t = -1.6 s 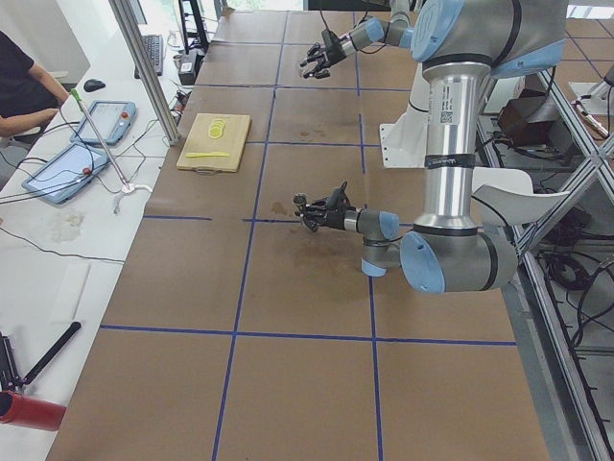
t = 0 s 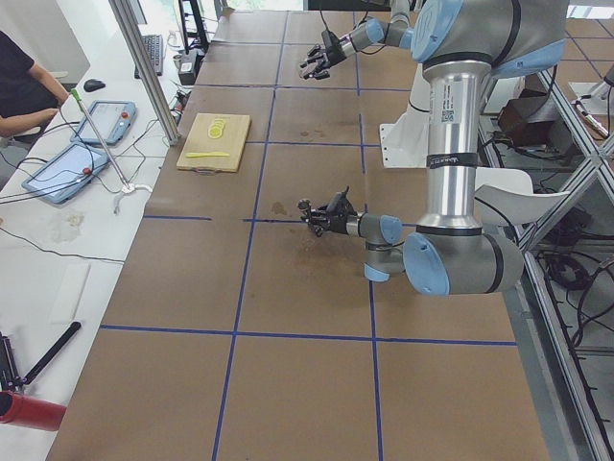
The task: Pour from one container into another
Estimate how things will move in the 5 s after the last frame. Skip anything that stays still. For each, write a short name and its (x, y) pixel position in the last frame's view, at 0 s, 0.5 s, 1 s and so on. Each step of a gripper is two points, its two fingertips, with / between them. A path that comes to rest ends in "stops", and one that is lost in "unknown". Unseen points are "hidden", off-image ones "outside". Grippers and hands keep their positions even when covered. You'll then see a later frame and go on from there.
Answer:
robot's left gripper: (302, 218)/(305, 214) (302, 218)/(304, 214) (302, 218)/(304, 214) (302, 219)/(305, 215) (302, 219)/(306, 214) (301, 226)/(311, 210) (302, 227)/(312, 212) (309, 230)/(321, 214) (326, 231)/(339, 214) (329, 255)/(344, 234) (304, 280)/(319, 257)

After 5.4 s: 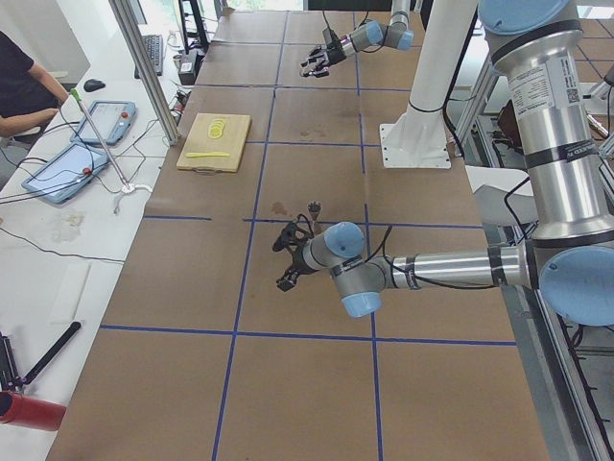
robot's left gripper: (278, 282)/(293, 259) (263, 281)/(275, 254) (268, 275)/(277, 247) (281, 264)/(290, 236) stops
robot's right gripper: (303, 78)/(301, 69) (303, 78)/(301, 69) (302, 78)/(301, 70) (303, 80)/(302, 72) (303, 83)/(302, 77) (305, 84)/(304, 78) (306, 86)/(306, 80) (308, 88)/(307, 82) (309, 88)/(308, 82) (312, 90)/(310, 81) (319, 85)/(316, 76)

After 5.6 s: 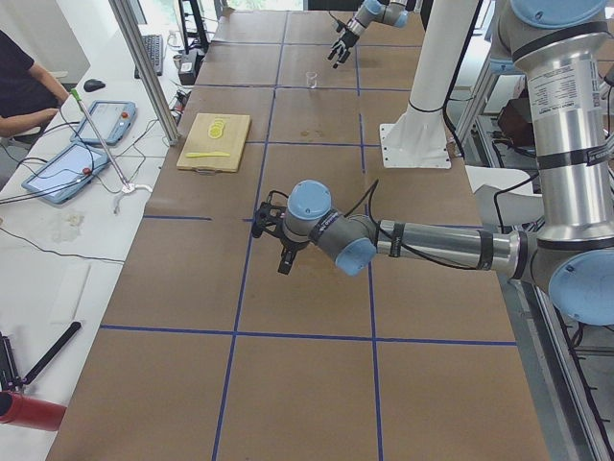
robot's left gripper: (284, 267)/(293, 239) (284, 270)/(293, 241) (286, 273)/(295, 245) (290, 279)/(300, 251) (296, 286)/(304, 256) (302, 308)/(310, 278) (295, 312)/(301, 279) (284, 315)/(292, 282) (284, 329)/(293, 294) stops
robot's right gripper: (332, 71)/(328, 63) (324, 56)/(320, 49) (306, 41)/(302, 33) (300, 21)/(296, 13) (307, 18)/(303, 10) stops

